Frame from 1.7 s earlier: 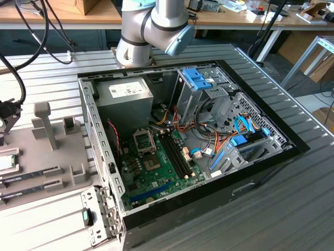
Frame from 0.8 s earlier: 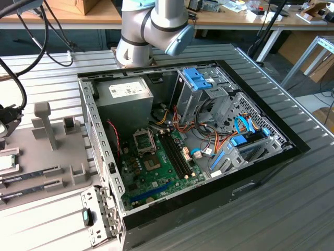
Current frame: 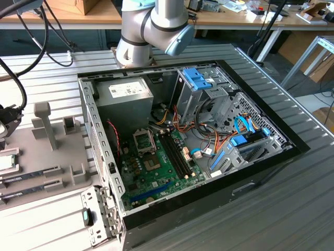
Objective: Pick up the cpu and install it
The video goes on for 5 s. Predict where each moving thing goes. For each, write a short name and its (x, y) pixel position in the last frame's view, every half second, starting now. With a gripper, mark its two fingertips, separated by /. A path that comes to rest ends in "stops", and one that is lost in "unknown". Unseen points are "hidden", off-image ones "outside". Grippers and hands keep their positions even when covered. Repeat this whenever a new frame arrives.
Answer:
gripper: (1, 147)/(0, 147) (1, 147)/(0, 147) (1, 148)/(0, 148) (1, 148)/(0, 148) (1, 148)/(0, 148) outside outside outside (3, 148)/outside stops

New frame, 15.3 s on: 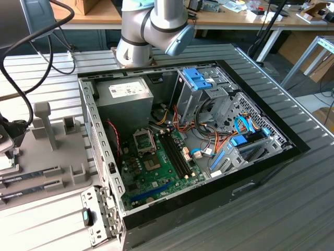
gripper: (10, 156)/outside (10, 157)/outside (11, 157)/outside (11, 158)/outside (11, 158)/outside (12, 159)/outside (12, 159)/outside (13, 160)/outside stops

